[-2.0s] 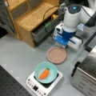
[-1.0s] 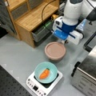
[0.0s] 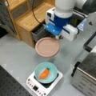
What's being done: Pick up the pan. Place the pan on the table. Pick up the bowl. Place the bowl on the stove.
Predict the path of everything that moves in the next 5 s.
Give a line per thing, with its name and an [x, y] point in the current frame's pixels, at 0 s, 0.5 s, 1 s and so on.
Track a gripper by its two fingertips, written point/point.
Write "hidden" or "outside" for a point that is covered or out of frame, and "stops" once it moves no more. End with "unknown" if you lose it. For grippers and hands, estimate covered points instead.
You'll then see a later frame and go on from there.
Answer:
pink pan with white handle: [49, 46] [42, 43] [32, 44] [22, 47] [15, 49] [12, 50] [11, 52] [10, 54] [10, 58] [11, 62] [12, 63]
gripper: [58, 35]/[60, 37] [53, 32]/[55, 34] [43, 32]/[45, 34] [33, 35]/[35, 37] [25, 37]/[27, 39] [21, 38]/[24, 39] [19, 39]/[22, 41] [19, 41]/[21, 43] [19, 46]/[21, 48] [19, 51]/[21, 53] [20, 52]/[22, 54]

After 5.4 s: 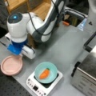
pink pan with white handle: [13, 64] [18, 62] [20, 62] [20, 62] [21, 63] stops
gripper: [22, 52]/[24, 54] [25, 51]/[28, 53] [28, 51]/[30, 53] [28, 51]/[30, 53] [26, 51]/[30, 54] [24, 49]/[32, 55] [23, 48]/[32, 54] [24, 43]/[33, 50] [29, 38]/[39, 45] [34, 36]/[44, 43] [41, 33]/[52, 40]

